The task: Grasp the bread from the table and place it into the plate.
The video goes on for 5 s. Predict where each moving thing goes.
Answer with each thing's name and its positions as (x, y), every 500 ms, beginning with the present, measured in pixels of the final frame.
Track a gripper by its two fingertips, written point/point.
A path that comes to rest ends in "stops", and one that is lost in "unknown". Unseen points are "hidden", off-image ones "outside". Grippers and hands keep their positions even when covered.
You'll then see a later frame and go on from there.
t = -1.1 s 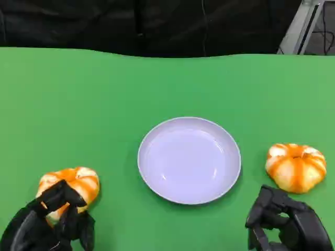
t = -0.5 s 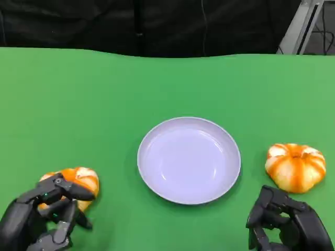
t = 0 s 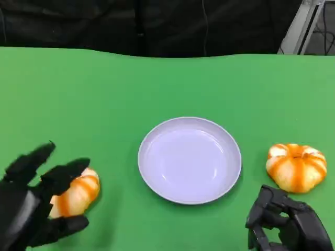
orange striped bread roll: (68, 194) (68, 194) (70, 191) (73, 184) (76, 177) (130, 140) (166, 132) (177, 158) (181, 172) (178, 176) (177, 176)
left gripper: (87, 222)/(89, 161) (79, 229)/(79, 169) (82, 221)/(81, 170) (85, 208)/(81, 165) (87, 198)/(82, 160) (137, 163)/(136, 125) (171, 154)/(174, 117) (181, 179)/(187, 144) (181, 198)/(196, 141) (186, 188)/(195, 126) (156, 192)/(169, 155)

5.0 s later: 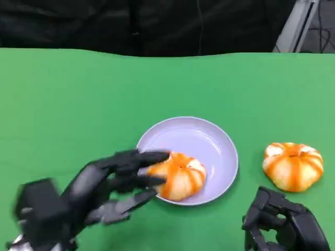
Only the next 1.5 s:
left gripper: (156, 192)/(169, 155) (96, 214)/(100, 213) (83, 218)/(82, 217) (84, 216)/(84, 215)

